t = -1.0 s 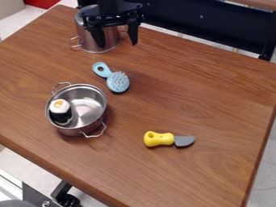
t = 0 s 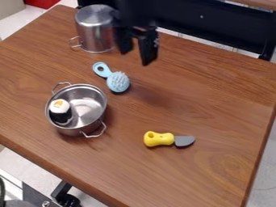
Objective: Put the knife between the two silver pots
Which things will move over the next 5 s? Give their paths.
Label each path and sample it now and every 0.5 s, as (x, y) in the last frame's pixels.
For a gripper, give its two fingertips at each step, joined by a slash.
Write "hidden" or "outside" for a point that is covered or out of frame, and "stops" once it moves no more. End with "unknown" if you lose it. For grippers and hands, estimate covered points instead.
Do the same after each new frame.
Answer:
toy knife with yellow handle: (168, 140) (168, 140) (168, 140) (168, 140) (168, 139) (167, 138) (166, 133) (142, 97) (109, 65) (89, 56) (76, 61)
black robot gripper: (124, 53)/(146, 65) (141, 86)/(151, 105) (152, 111)/(155, 135) (156, 125)/(157, 148) (157, 133)/(157, 153) (160, 138)/(161, 150) (160, 134)/(161, 146) (133, 101)/(140, 109) (100, 70)/(109, 77) (79, 61)/(87, 67) (67, 65)/(75, 71)

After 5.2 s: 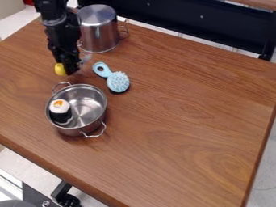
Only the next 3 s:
toy knife with yellow handle: (72, 64) (76, 70) (78, 72) stops
black robot gripper: (63, 69)/(72, 74) (68, 72)/(77, 78) (62, 64)/(81, 77) (68, 54)/(88, 65) (75, 43)/(96, 53) (123, 50)/(148, 60) (151, 54)/(180, 64)

